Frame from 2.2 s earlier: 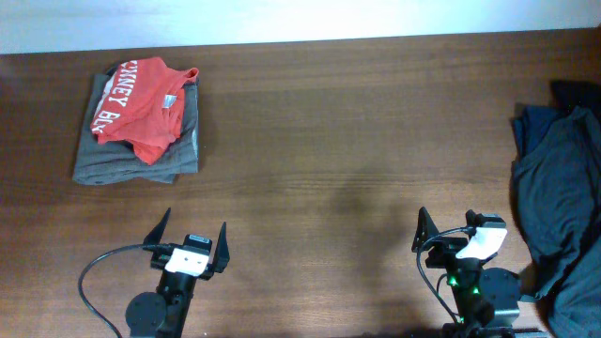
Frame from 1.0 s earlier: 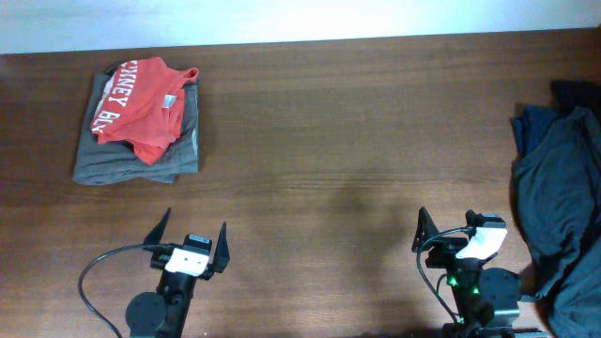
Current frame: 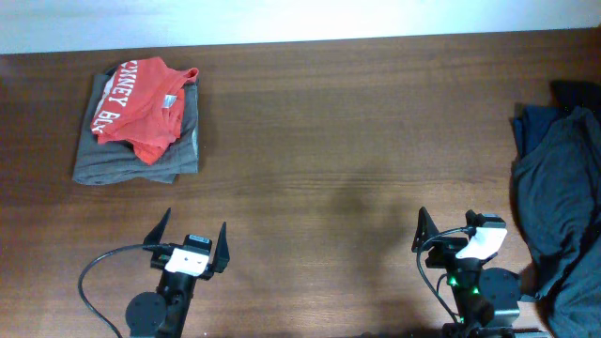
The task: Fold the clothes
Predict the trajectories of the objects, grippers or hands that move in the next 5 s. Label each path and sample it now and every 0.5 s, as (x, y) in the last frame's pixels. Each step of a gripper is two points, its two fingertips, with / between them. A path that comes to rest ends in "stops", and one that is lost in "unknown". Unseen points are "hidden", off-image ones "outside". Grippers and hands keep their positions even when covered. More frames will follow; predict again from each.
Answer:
dark green Nike t-shirt: (566, 216) (566, 216) (566, 216) (566, 216) (566, 216) (566, 216) (566, 216) (566, 218) (535, 215) (464, 212) (425, 217)
robot's left gripper: (170, 210)/(221, 222) (170, 210)/(221, 222) (170, 210)/(221, 222) (182, 202)/(234, 223) (176, 137)/(227, 151) (189, 120)/(236, 130) (188, 108)/(235, 119) (187, 104)/(235, 115) (187, 100)/(234, 112) (187, 100)/(234, 112) (188, 106)/(235, 117)
robot's right gripper: (423, 210)/(467, 212) (423, 210)/(467, 212) (420, 210)/(464, 211) (407, 215)/(448, 197) (413, 175)/(457, 181) (485, 143)/(521, 168) (517, 165)/(538, 187) (523, 177)/(525, 179) (515, 129)/(515, 129) (320, 139)/(322, 139) (411, 125)/(440, 135)

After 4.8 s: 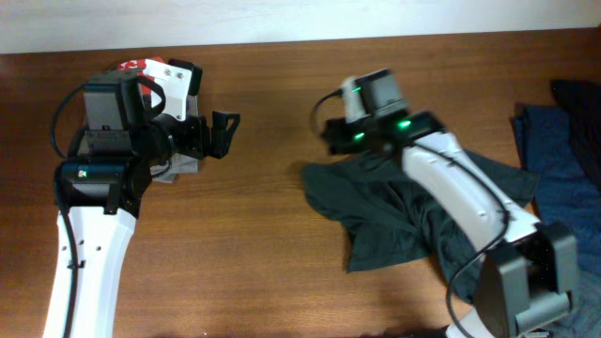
dark green Nike t-shirt: (427, 218) (421, 215) (416, 212) (395, 201) (384, 195) (361, 197) (316, 199) (311, 201) (306, 203) (309, 198) (333, 169)
robot's left gripper: (187, 105)/(235, 116) (188, 107)/(235, 118) (188, 106)/(235, 117) (188, 106)/(235, 117) (242, 149)/(277, 158) (284, 190)/(285, 190) (184, 193)/(184, 193) (175, 192)/(184, 190) (173, 193)/(190, 189) (175, 189)/(192, 185) (175, 186)/(197, 181)
robot's right gripper: (328, 134)/(357, 130) (400, 138)/(425, 150) (380, 120)/(381, 120) (273, 71)/(291, 76) (398, 61)/(426, 68) (422, 71)/(455, 79) (422, 107)/(458, 115) (317, 162)/(345, 160) (305, 174)/(320, 179) (346, 34)/(346, 34) (393, 71)/(433, 81)

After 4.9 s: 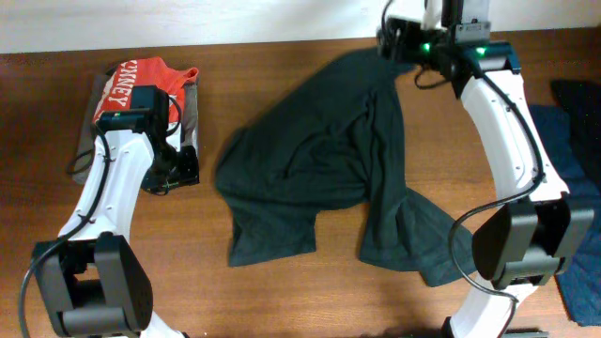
dark green Nike t-shirt: (333, 169) (333, 167) (330, 161) (355, 155) (362, 154) (355, 152) (346, 151) (338, 149) (331, 142) stops
robot's left gripper: (175, 186)/(196, 181) (177, 182)/(201, 176) (180, 179)/(204, 173) (192, 176)/(217, 169) (226, 222)/(252, 219) (231, 223)/(231, 223) (157, 173)/(157, 173) (156, 171)/(156, 171) (155, 169)/(155, 169) stops
robot's right gripper: (382, 43)/(423, 50) (381, 174)/(405, 177) (404, 192)/(404, 192) (505, 107)/(547, 120) (442, 144)/(480, 157) (438, 146)/(475, 158) (398, 190)/(426, 197) (442, 171)/(443, 171) (465, 132)/(501, 144) (397, 202)/(428, 211) (441, 188)/(441, 188)

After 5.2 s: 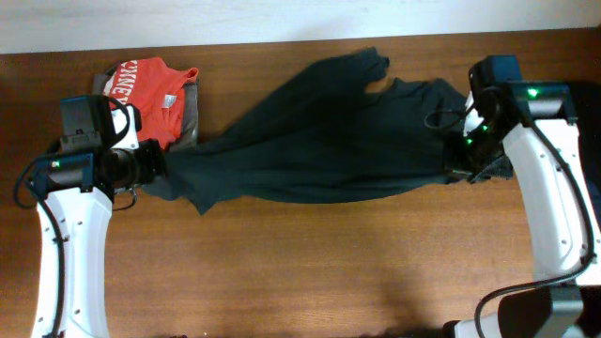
dark green Nike t-shirt: (331, 141) (336, 150) (341, 158) (342, 163) (339, 163) (343, 160) (347, 156) (350, 141) (335, 124) (301, 127) (309, 152)
robot's left gripper: (154, 165)/(154, 165) (154, 165)/(154, 165) (154, 165)/(154, 165) (153, 163)/(155, 162) (152, 163)/(155, 162) (168, 176)/(185, 171) (202, 223)/(222, 218) (199, 173)/(199, 173) (179, 137)/(179, 137) (93, 43)/(93, 43) (69, 55)/(69, 55)
robot's right gripper: (457, 174)/(459, 175) (424, 178)/(459, 183) (409, 240)/(412, 241) (395, 267)/(418, 278) (417, 249)/(417, 249) (484, 195)/(485, 196) (483, 195)/(483, 195) (488, 189)/(488, 189) (499, 153)/(499, 153) (587, 86)/(588, 86) outside

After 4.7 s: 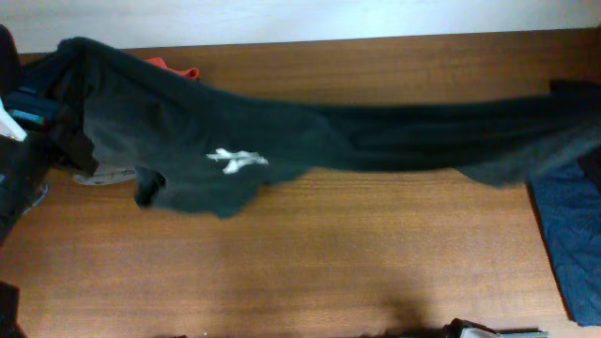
dark green Nike t-shirt: (286, 133) (324, 165) (268, 117) (313, 147) (338, 165) (335, 166) (335, 166) (335, 166) (335, 166) (353, 170) (367, 174)
robot's left gripper: (76, 52)/(76, 52) (80, 40)/(80, 40) (54, 42)/(54, 42) (35, 22)/(35, 22) (207, 8)/(207, 8) (181, 17)/(225, 21) (123, 82)/(180, 83) (121, 174)/(168, 160) (134, 174)/(176, 160) (133, 173)/(177, 159) (139, 182)/(180, 168)
robot's right gripper: outside outside outside outside (506, 63)/(509, 64) (516, 74)/(541, 89) (563, 86)/outside (495, 152)/(517, 167) (455, 155)/(455, 155) (482, 173)/(482, 173) (488, 177)/(497, 186)

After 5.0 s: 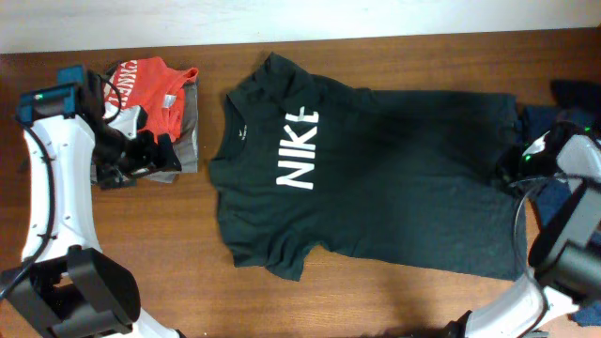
dark green Nike t-shirt: (367, 174) (367, 174) (368, 173) (369, 172) (369, 171) (369, 171) (371, 169) (366, 157) (365, 148) (365, 145) (362, 151)
robot's left gripper: (139, 182)/(180, 168) (177, 224)/(211, 209) (237, 268)/(260, 259) (245, 228)/(247, 227) (244, 223)/(247, 222) (244, 224)/(247, 222) (242, 223)/(242, 223) (236, 194)/(236, 194) (226, 179)/(227, 179) (232, 184)/(232, 184) (228, 206)/(228, 206)
robot's right gripper: (488, 177)/(497, 186) (520, 161)/(543, 183) (512, 172)/(535, 195) (510, 210)/(533, 236) (497, 265)/(512, 293) (511, 272)/(515, 283) (536, 268)/(537, 269) (531, 216)/(531, 216) (529, 189)/(529, 189) (518, 184)/(518, 184) (546, 206)/(546, 206)

